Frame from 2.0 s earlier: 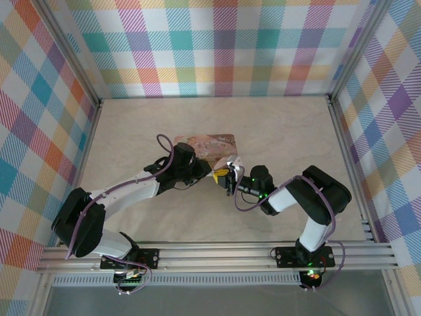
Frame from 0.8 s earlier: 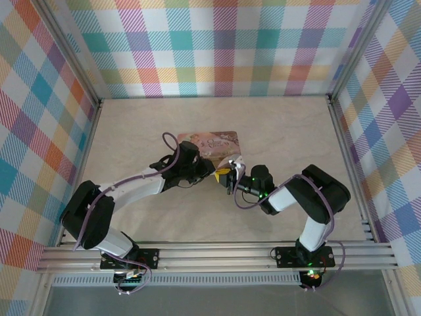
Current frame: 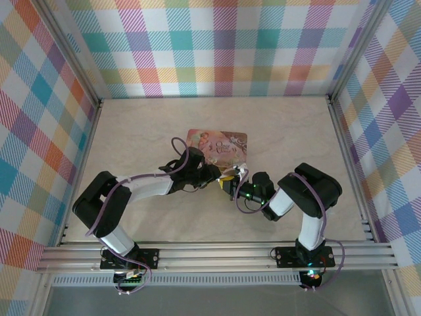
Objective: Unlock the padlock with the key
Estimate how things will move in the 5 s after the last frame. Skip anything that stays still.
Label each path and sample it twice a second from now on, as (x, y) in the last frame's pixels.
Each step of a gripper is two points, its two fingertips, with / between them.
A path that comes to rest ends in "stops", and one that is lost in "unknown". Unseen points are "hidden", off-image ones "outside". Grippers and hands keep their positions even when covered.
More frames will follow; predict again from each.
robot's left gripper: (214, 179)/(220, 175) (203, 177)/(211, 168) (202, 182)/(206, 175) (208, 181)/(211, 176) (205, 186)/(209, 180) (208, 185)/(212, 180) (207, 181)/(210, 176) (209, 178)/(210, 175) stops
robot's right gripper: (220, 180)/(221, 180) (220, 181)/(220, 181) (218, 182)/(218, 182) (216, 184)/(216, 184) (215, 183)/(215, 183) (214, 183)/(214, 183) (214, 182)/(214, 183) (213, 181)/(214, 181) (214, 178)/(219, 178) (224, 171)/(239, 164) (227, 170)/(247, 156)

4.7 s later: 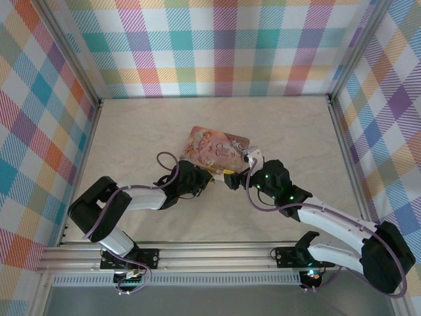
robot's right gripper: (225, 171)/(244, 159) (228, 171)/(247, 155) (226, 187)/(240, 165) (220, 199)/(227, 176) (213, 197)/(221, 176) (213, 189)/(218, 177) (214, 185)/(217, 178) (215, 184)/(216, 182) stops

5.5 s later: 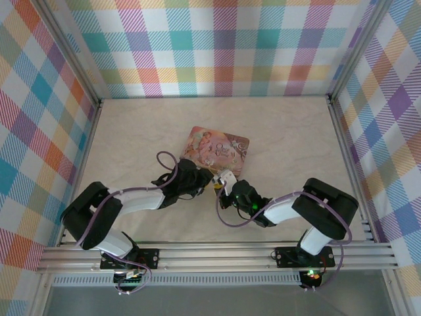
small silver key: hidden (215, 184) (216, 183) (217, 182) (219, 182) (219, 181) (213, 182) (205, 183) stops
robot's left gripper: (209, 181)/(213, 176) (200, 179)/(208, 172) (187, 169)/(199, 160) (182, 173)/(195, 163) (182, 173)/(195, 163) (181, 173)/(195, 163) (181, 173)/(195, 163) (176, 174)/(192, 163) (167, 168)/(185, 154) (169, 152)/(187, 140) (183, 146)/(200, 137)
robot's right gripper: (216, 186)/(216, 185) (216, 185)/(217, 185) (217, 185)/(217, 185) (218, 184)/(218, 184) (220, 184)/(220, 184) (220, 184)/(220, 184) (219, 184)/(220, 184) (219, 185)/(223, 185) (219, 187)/(233, 183) (230, 177)/(247, 174) (237, 172)/(250, 176)

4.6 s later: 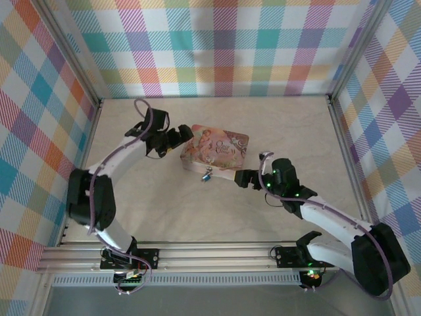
pink illustrated tin box: (215, 152) (215, 152) (214, 154) (213, 156) (210, 159) stops
small blue padlock: (207, 176) (207, 176) (210, 178) (213, 179) (215, 181) stops
small silver key: (203, 181) (203, 181) (206, 182) (209, 184) (211, 185) stops
robot's left gripper: (171, 148)/(189, 136) (184, 148)/(201, 139) (188, 153)/(203, 146) (184, 163)/(200, 156) (183, 177)/(200, 171) (175, 172)/(193, 165) (176, 167)/(194, 159) (194, 164)/(211, 157) (199, 165)/(215, 158) stops
robot's right gripper: (235, 174)/(251, 173) (236, 167)/(249, 173) (232, 161)/(243, 169) (231, 154)/(242, 160) (228, 151)/(239, 157) (230, 151)/(243, 156) (236, 157)/(248, 160) (224, 173)/(235, 172) (220, 177)/(230, 176) (216, 182)/(226, 181) (214, 181)/(221, 180)

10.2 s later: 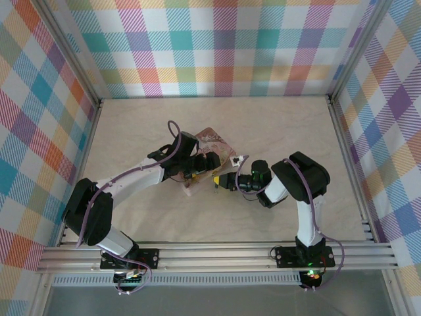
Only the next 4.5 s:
pink illustrated tin box: (202, 161) (202, 161) (202, 161) (200, 161) (199, 162) (198, 162) (195, 161) (187, 155) stops
small blue padlock: (216, 184) (216, 184) (216, 183) (217, 180) (217, 177) (219, 173) (224, 171) (230, 171) (235, 184) (241, 197)
small silver key: (216, 191) (215, 190) (214, 190) (214, 187) (214, 184) (216, 180) (222, 178) (229, 177) (235, 191) (242, 204)
robot's left gripper: (201, 171)/(218, 165) (201, 171)/(218, 165) (201, 171)/(219, 165) (203, 171)/(220, 166) (204, 172)/(221, 167) (204, 172)/(221, 166) (198, 171)/(216, 164) (187, 164)/(204, 156) (181, 158)/(198, 150) (164, 155)/(183, 146)
robot's right gripper: (214, 179)/(215, 179) (216, 178)/(216, 178) (217, 177)/(217, 177) (219, 174)/(219, 174) (220, 171)/(220, 171) (221, 168)/(221, 168) (227, 165)/(227, 166) (231, 164)/(231, 164) (243, 182)/(243, 182) (244, 195)/(244, 195)

